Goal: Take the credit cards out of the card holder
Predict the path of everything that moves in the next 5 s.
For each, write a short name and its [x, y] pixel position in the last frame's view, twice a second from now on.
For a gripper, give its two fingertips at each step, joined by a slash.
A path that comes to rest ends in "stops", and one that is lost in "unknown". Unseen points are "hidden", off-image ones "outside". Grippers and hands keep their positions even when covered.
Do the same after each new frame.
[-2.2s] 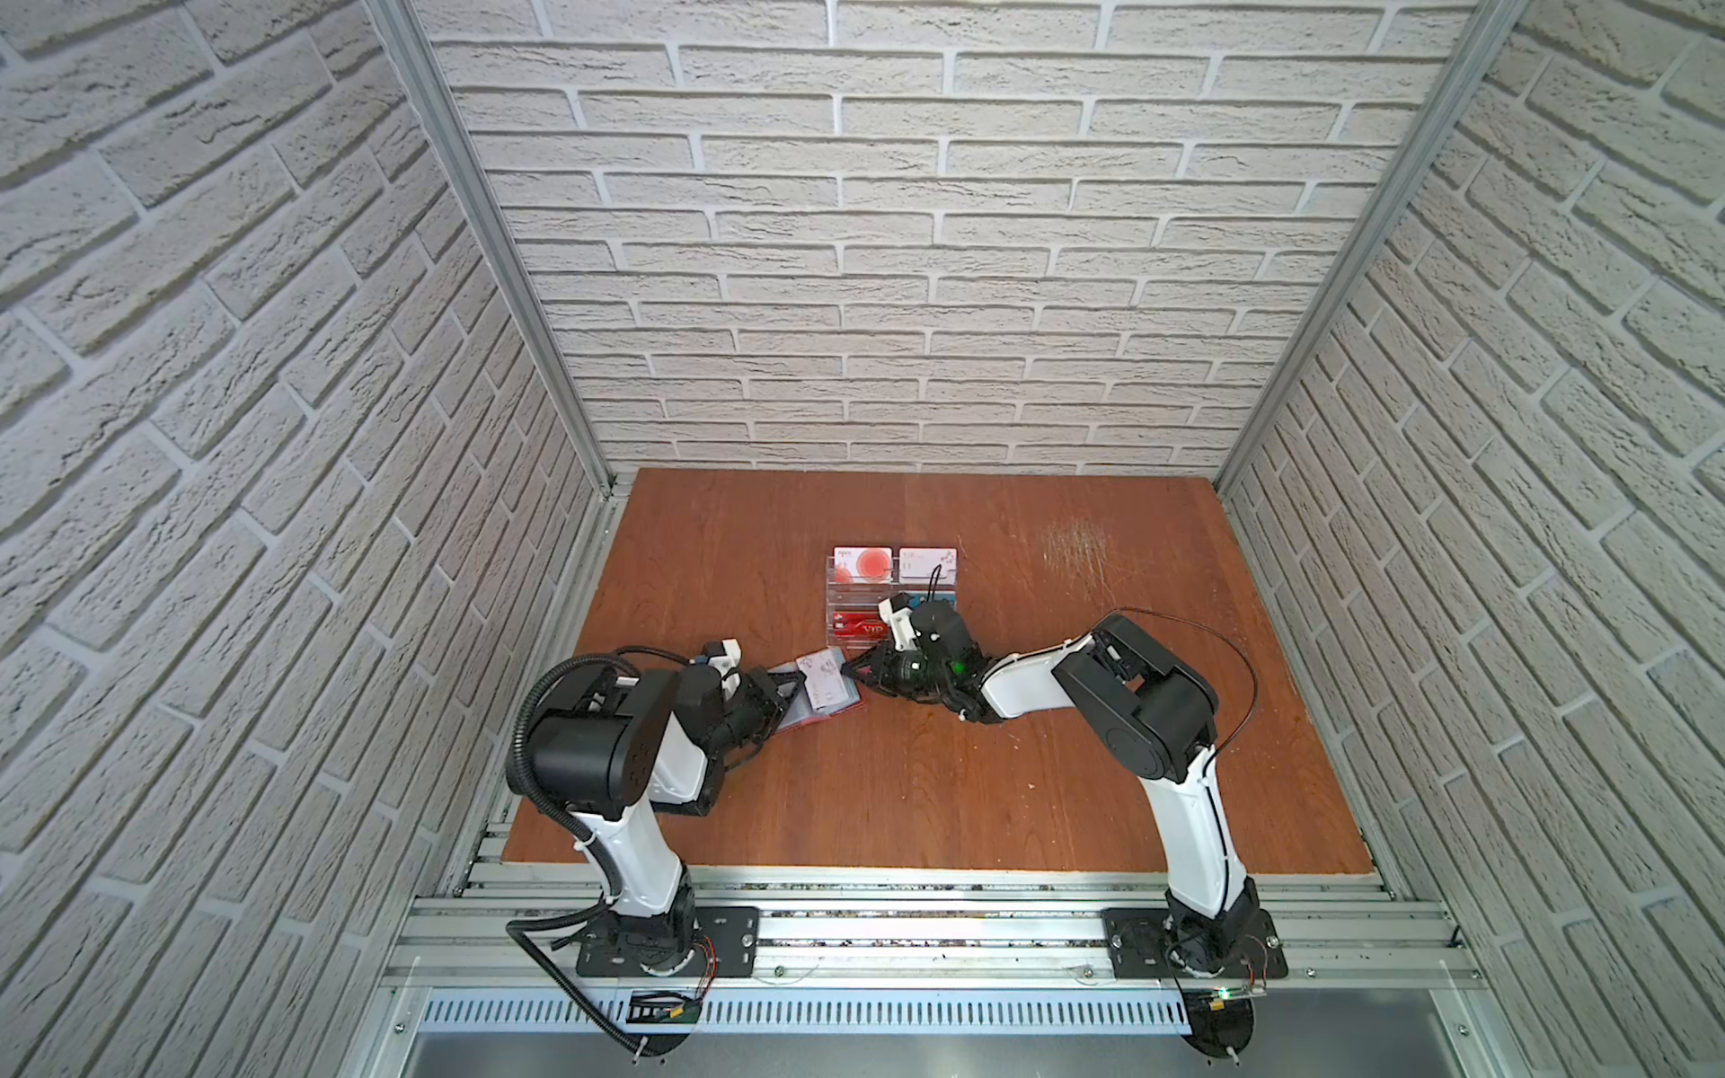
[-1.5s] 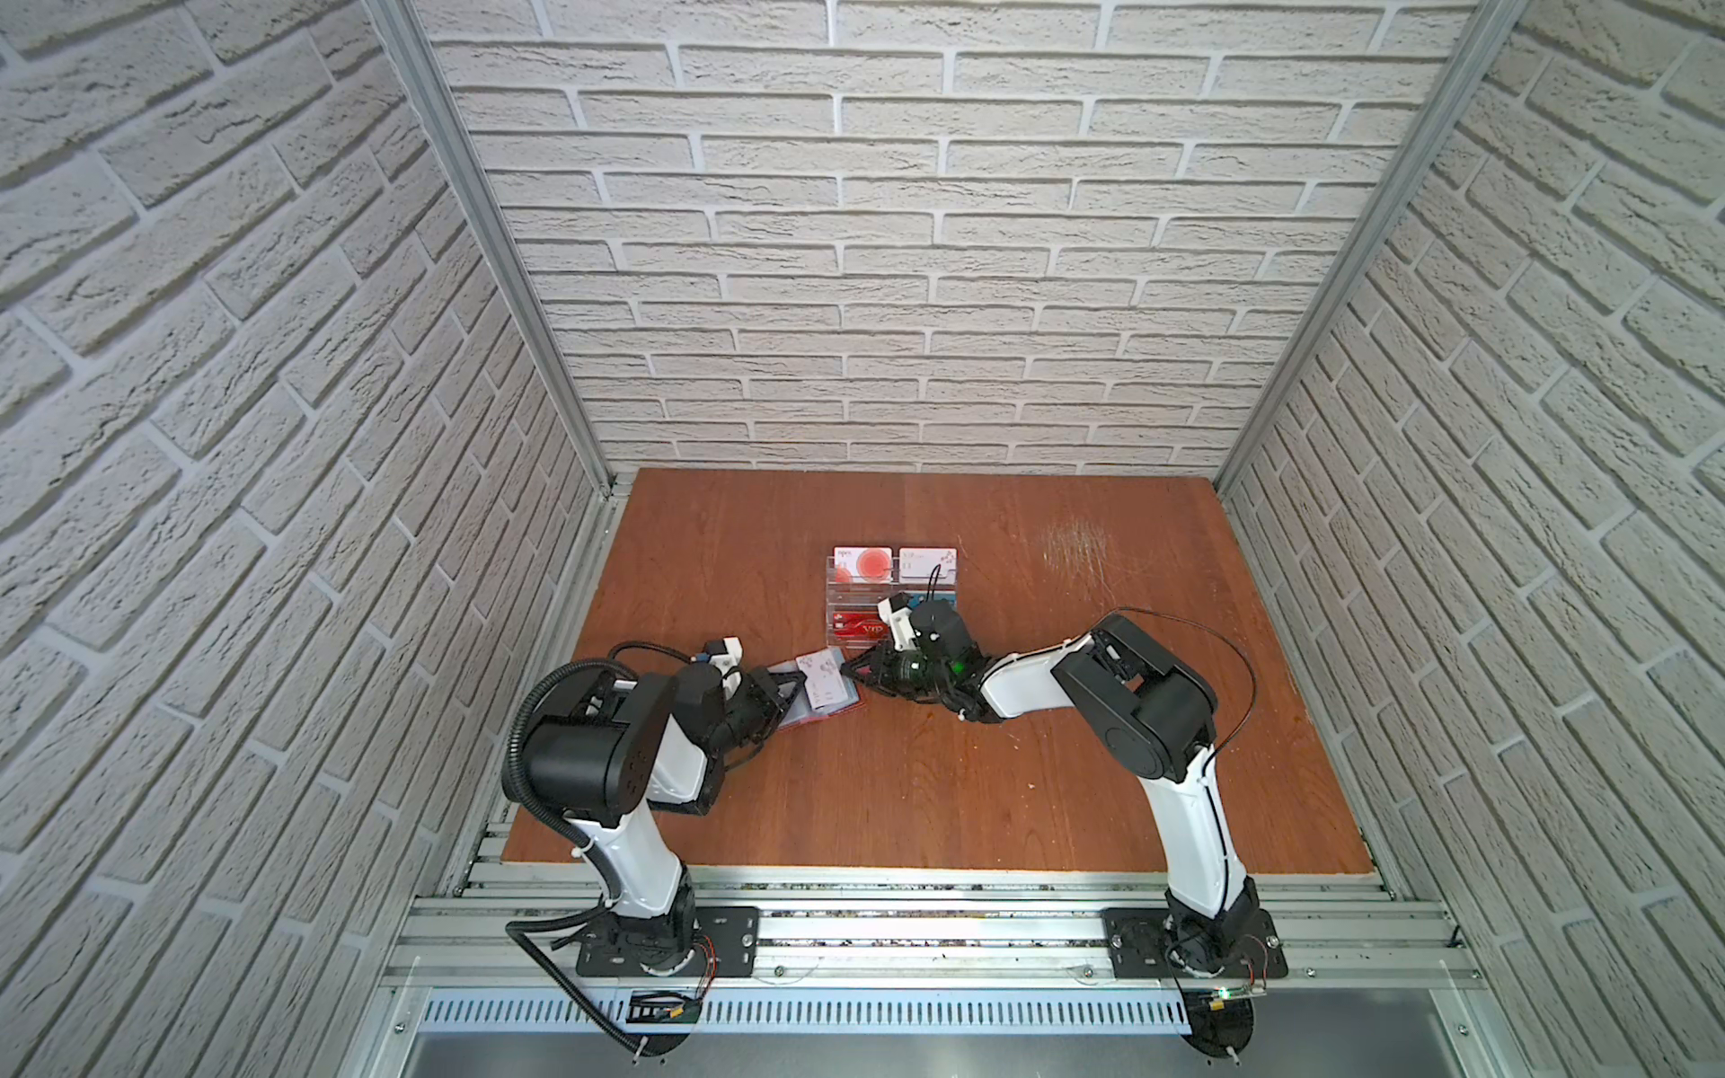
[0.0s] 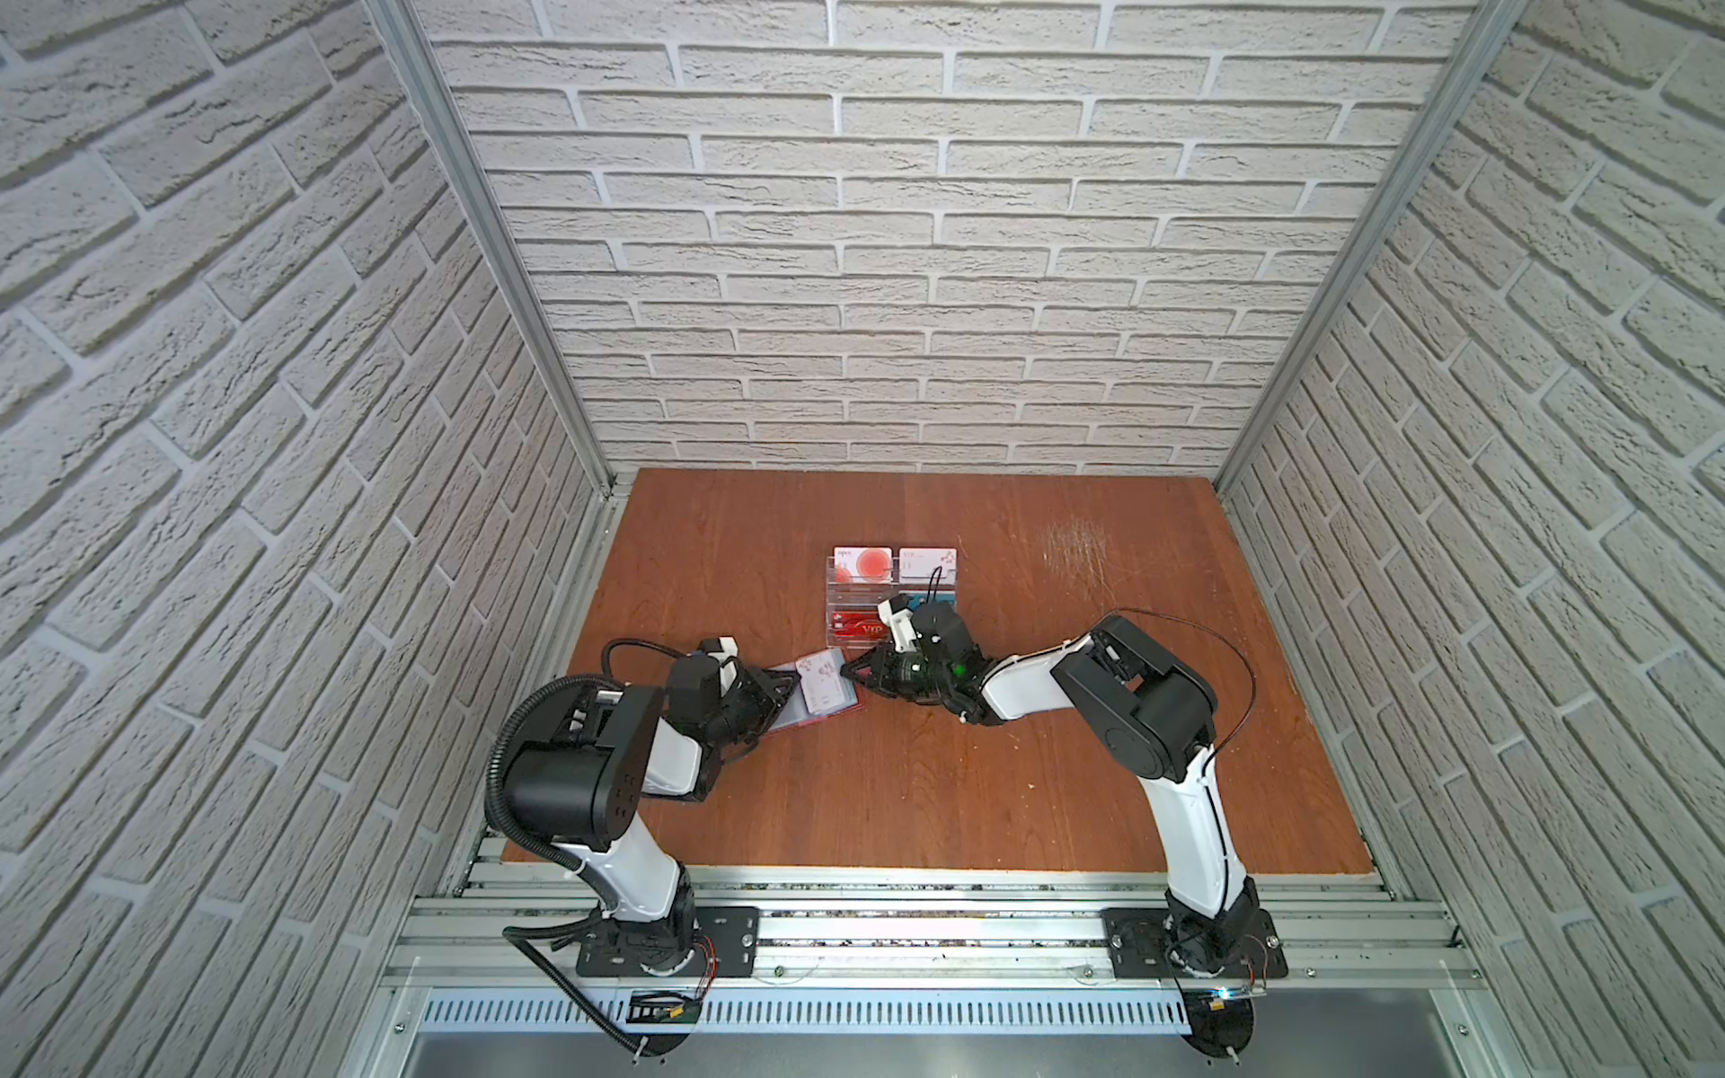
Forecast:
red card holder with clear sleeves: [809, 690] [809, 690] [806, 690] [806, 688] [804, 685] [803, 682] [814, 660] [827, 655] [806, 670] [779, 680] [778, 688]
robot's left gripper: [794, 683]/[799, 677] [801, 681]/[806, 673] [801, 679]/[805, 673] [799, 676]/[802, 671] [798, 672]/[801, 666] [800, 667]/[803, 662] [833, 648]/[835, 645] [845, 652]/[846, 651] [820, 658]/[820, 658] [779, 670]/[779, 669] [783, 677]/[783, 676]

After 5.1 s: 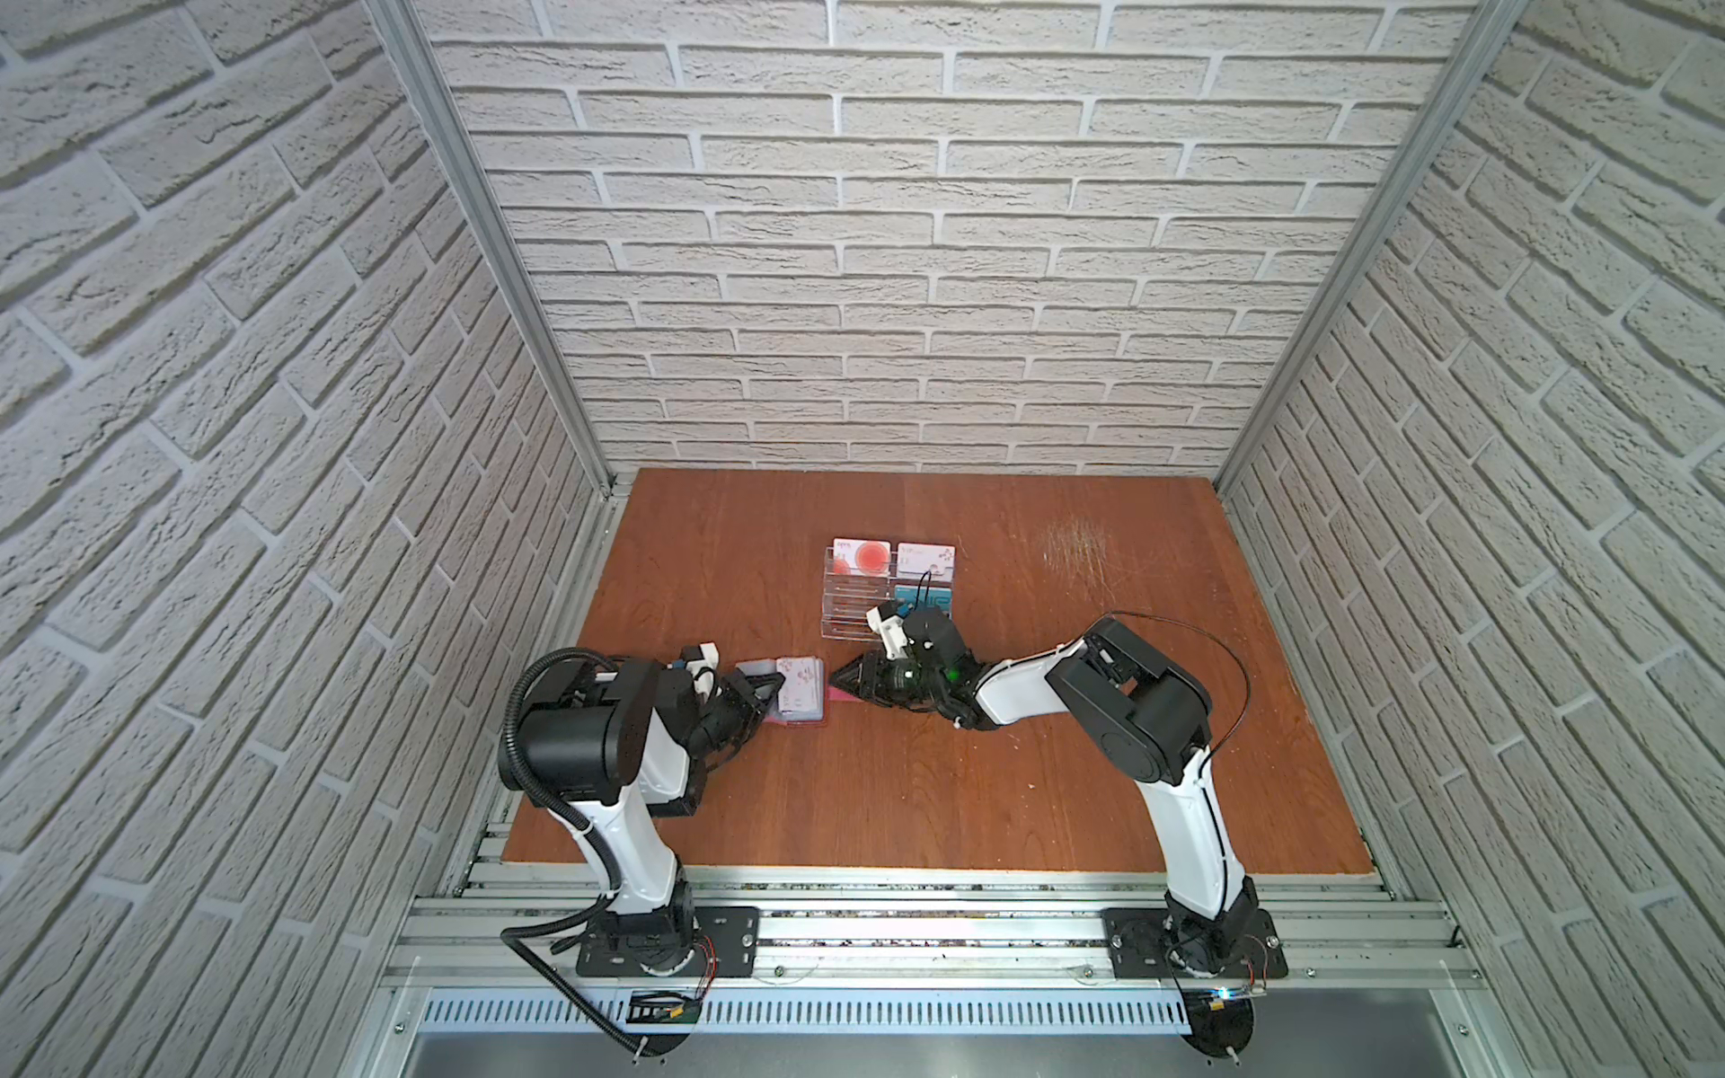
red card holder with clear sleeves: [779, 690] [806, 701] [814, 695] stops
white credit card: [801, 687] [827, 701] [836, 695] stops
robot's left gripper: [784, 680]/[784, 680] [811, 689]/[811, 688] [816, 683]/[816, 682] [821, 683]/[821, 683] [822, 685]/[823, 682] [819, 683]/[821, 680] [813, 681]/[814, 679] [808, 682]/[809, 679] [807, 681]/[808, 680] [803, 683]/[805, 677] [802, 675]/[808, 666]
robot's right gripper: [830, 682]/[840, 686] [848, 707]/[863, 710] [890, 723]/[908, 727] [870, 711]/[882, 715] stops

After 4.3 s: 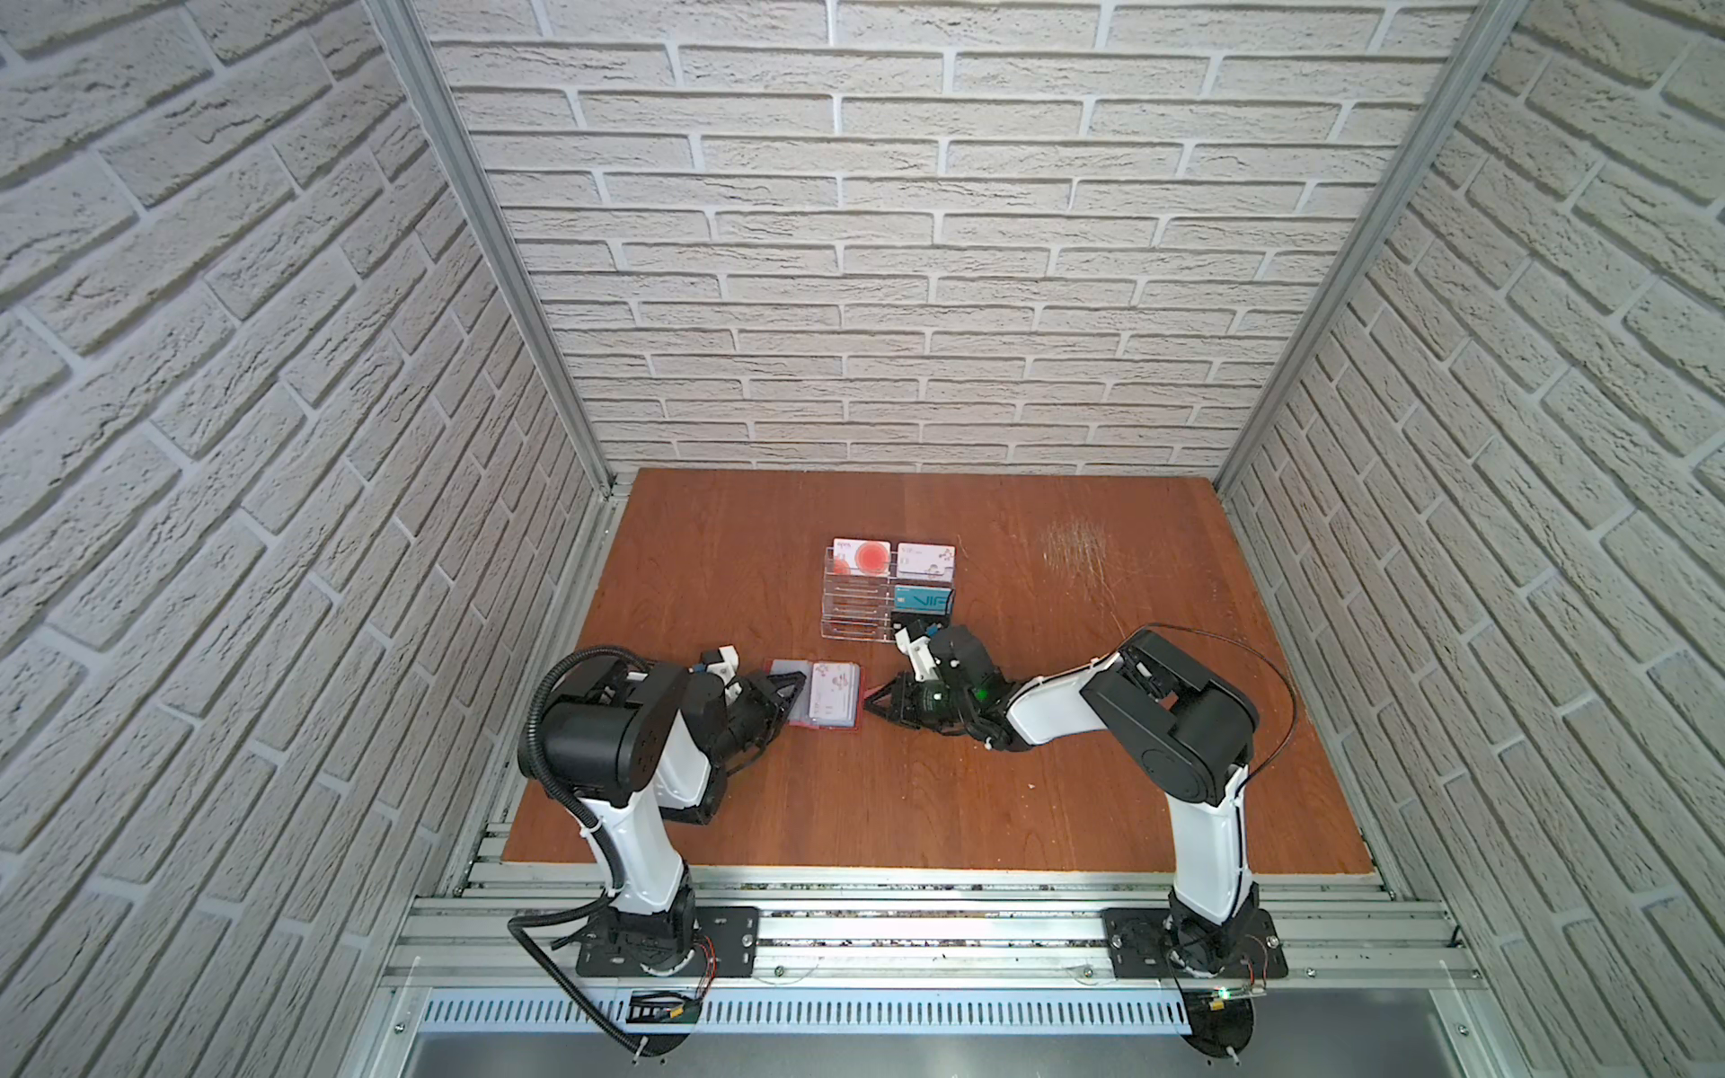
robot's left gripper: [802, 681]/[803, 677] [803, 686]/[806, 678] [774, 651]/[796, 635] [725, 669]/[774, 639] [802, 693]/[844, 667] [822, 692]/[851, 670] [825, 695]/[850, 678] [837, 696]/[851, 686] stops
robot's right gripper: [866, 708]/[867, 708] [876, 709]/[878, 709] [876, 702]/[911, 707] [941, 692]/[1001, 693] [894, 704]/[946, 706] [876, 701]/[903, 703] [875, 707]/[893, 709] stops

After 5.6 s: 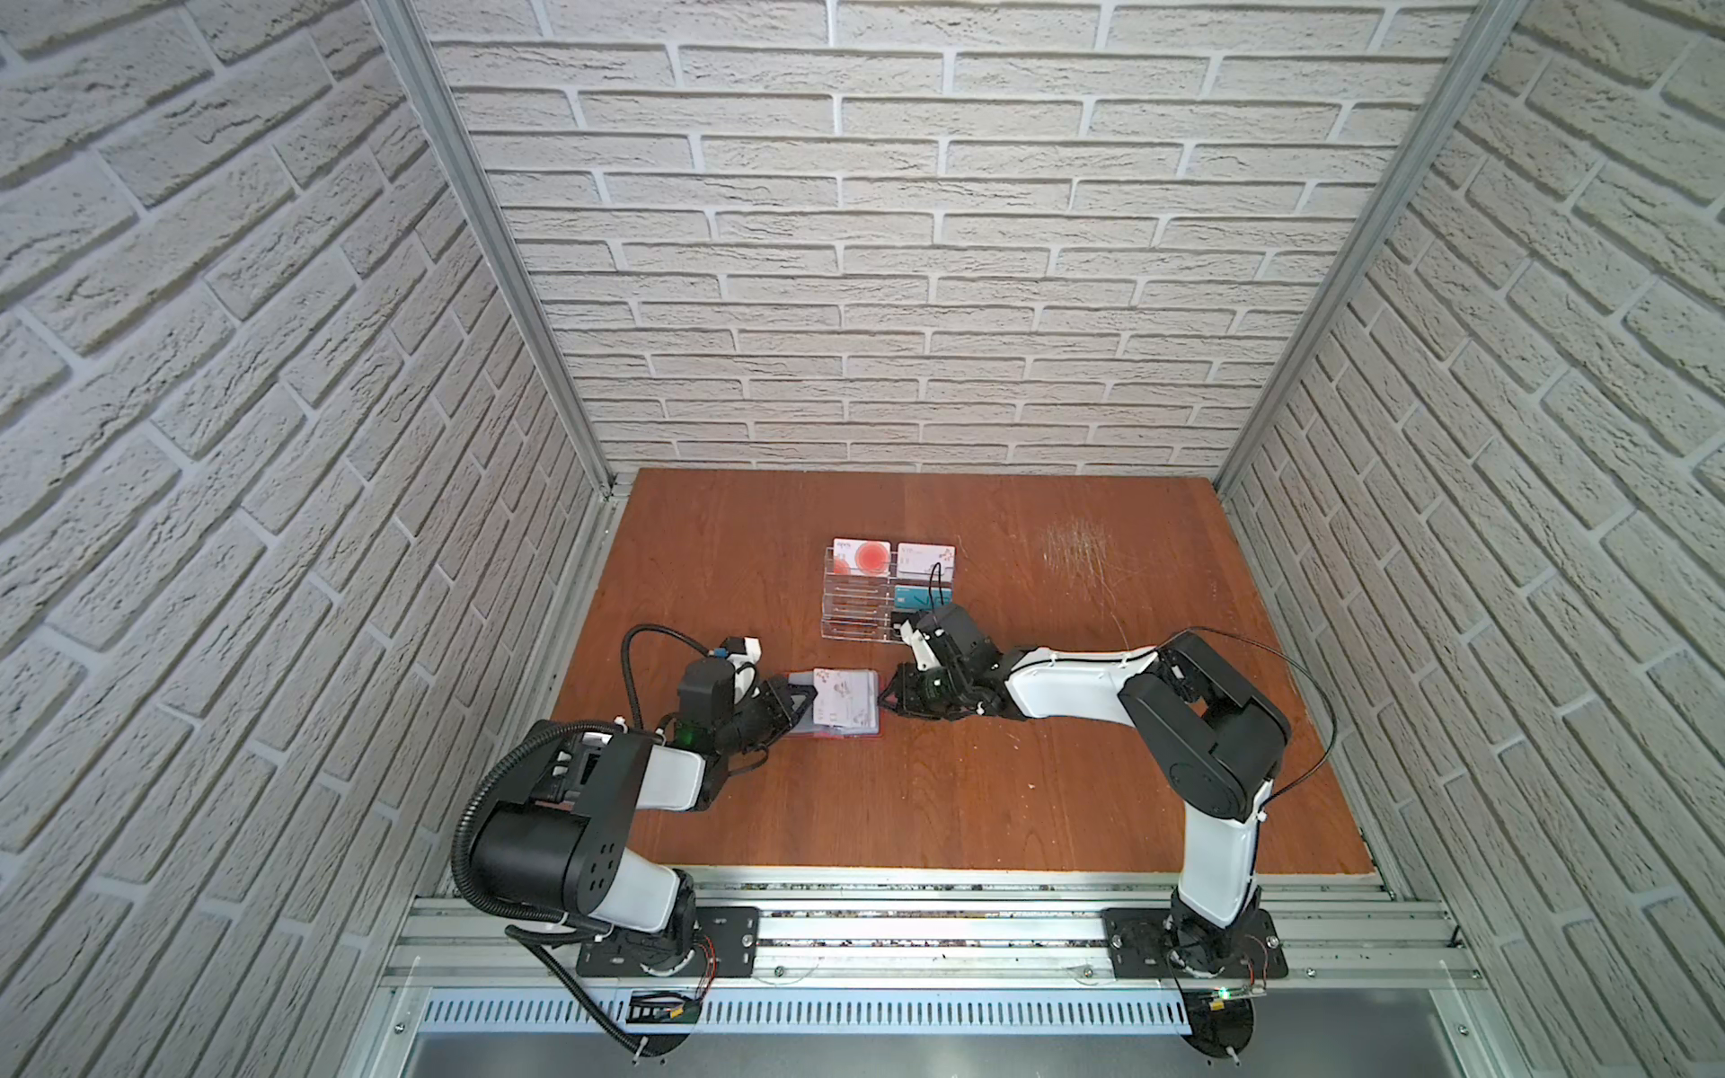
white credit card: [841, 698] [821, 700] [806, 701] [806, 701] [806, 700] [808, 696] [816, 683] [825, 667] stops
robot's left gripper: [814, 692]/[814, 692] [796, 641]/[797, 640] [783, 680]/[798, 664] [783, 698]/[795, 671] [783, 703]/[793, 674] [785, 697]/[794, 669] [789, 702]/[802, 653] [811, 658]/[824, 608] [825, 651]/[832, 614] [821, 642]/[826, 610] [825, 664]/[831, 637]
robot's right gripper: [881, 700]/[892, 702] [883, 698]/[906, 701] [866, 680]/[916, 676] [811, 711]/[844, 708] [801, 709]/[827, 709] [802, 707]/[814, 708] [825, 701]/[826, 701] [833, 680]/[834, 680] [833, 673]/[834, 673] [828, 681]/[829, 681] [826, 690]/[827, 690]

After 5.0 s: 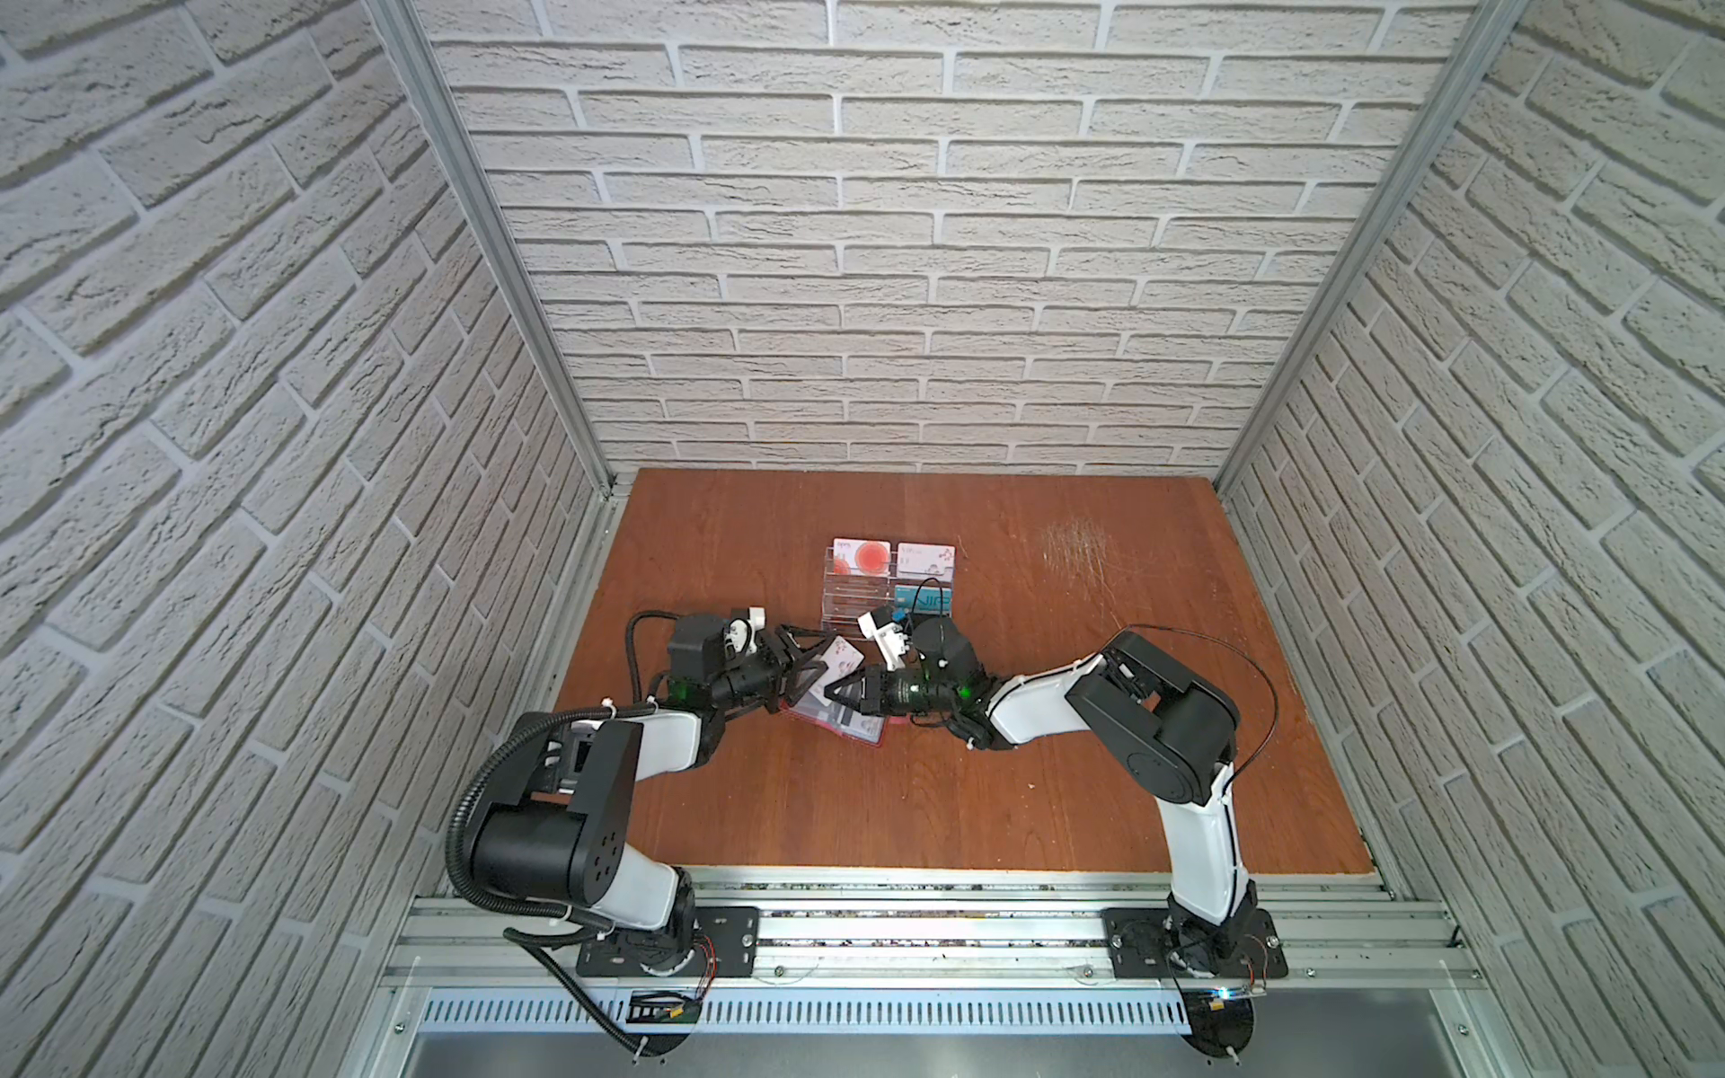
white credit card: [836, 666] [833, 663] [830, 666] [827, 669] [825, 674] [825, 677] [823, 687] [839, 656] [889, 550] [910, 558] [922, 563]
robot's left gripper: [825, 664]/[831, 637] [806, 657]/[819, 628] [809, 631]/[828, 609] [819, 650]/[838, 636] [821, 662]/[836, 652] [824, 659]/[829, 656] [833, 657]/[833, 656] [814, 658]/[815, 658] [896, 537]/[897, 538] [943, 541]/[944, 542] [948, 534]/[948, 535]
robot's right gripper: [826, 690]/[827, 690] [825, 688]/[826, 688] [824, 692]/[825, 692] [822, 693]/[822, 693] [821, 694]/[821, 694] [822, 696]/[823, 696] [822, 704]/[824, 705] [838, 679]/[858, 686] [958, 653]/[1006, 654] [1031, 666]/[1083, 680] [1041, 672]/[1091, 690]

